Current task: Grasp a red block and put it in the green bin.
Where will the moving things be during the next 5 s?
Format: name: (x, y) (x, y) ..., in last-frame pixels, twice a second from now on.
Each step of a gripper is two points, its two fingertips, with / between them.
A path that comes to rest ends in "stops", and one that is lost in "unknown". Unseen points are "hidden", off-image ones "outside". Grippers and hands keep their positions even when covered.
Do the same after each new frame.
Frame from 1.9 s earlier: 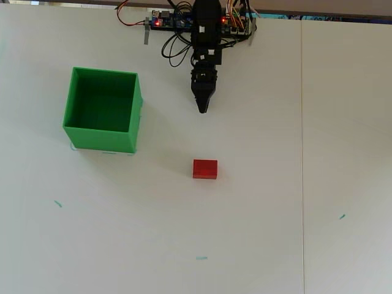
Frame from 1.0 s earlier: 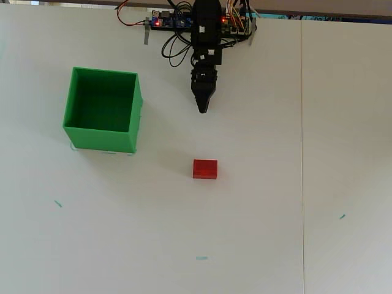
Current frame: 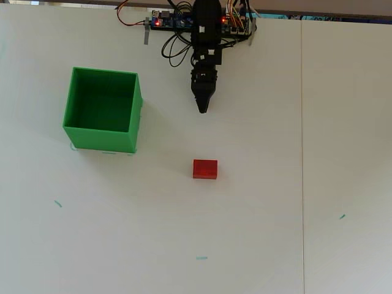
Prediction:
black gripper: (203, 112)/(203, 110) (201, 112)/(202, 110) (210, 116)/(210, 114) (209, 126)/(209, 123) (195, 137)/(196, 133) (190, 147)/(190, 142) (195, 157)/(196, 148) (201, 167)/(202, 153) (199, 174)/(201, 154) (206, 176)/(207, 158) (206, 180)/(207, 161)

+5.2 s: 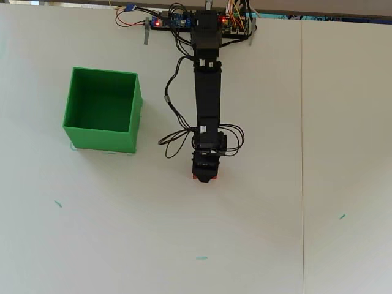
red block: (205, 169) (205, 169) (189, 137) (153, 101) (113, 94) (92, 89) (89, 106) (92, 122) stops
black gripper: (205, 181)/(206, 162) (203, 179)/(204, 165) (185, 146)/(188, 133) (147, 109)/(153, 98) (105, 100)/(114, 89) (84, 95)/(94, 84) (77, 88)/(92, 76) (97, 93)/(112, 77) (144, 97)/(152, 83) (187, 99)/(189, 92) (197, 105)/(197, 103)

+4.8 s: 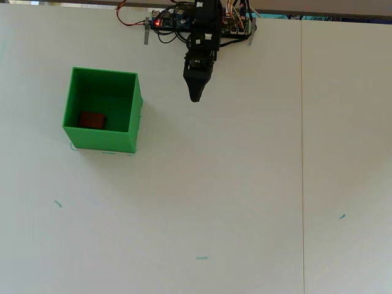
black gripper: (195, 101)/(195, 98) (200, 111)/(200, 110) (200, 112)/(201, 110) stops

